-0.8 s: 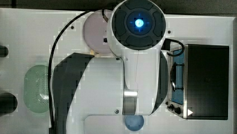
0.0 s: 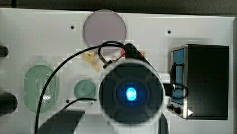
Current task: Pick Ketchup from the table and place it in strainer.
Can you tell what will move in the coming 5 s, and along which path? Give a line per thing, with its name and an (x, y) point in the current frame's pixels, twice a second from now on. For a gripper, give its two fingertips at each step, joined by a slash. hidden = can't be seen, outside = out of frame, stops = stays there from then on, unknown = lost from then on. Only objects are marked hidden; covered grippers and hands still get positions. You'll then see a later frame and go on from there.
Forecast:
red ketchup bottle: (116, 72) (116, 72) (116, 72) (116, 72) (116, 73) (115, 72) (116, 72) (113, 74) (86, 76) (58, 79) (38, 83)
gripper: (133, 92)/(115, 71) (131, 83)/(114, 73) (131, 73)/(112, 73) (128, 74)/(112, 75) (128, 81)/(114, 83) (126, 81)/(116, 83) (128, 81)/(116, 83) (126, 85)/(111, 86) (95, 82)/(79, 85) (68, 84)/(53, 86) (40, 93)/(26, 92)

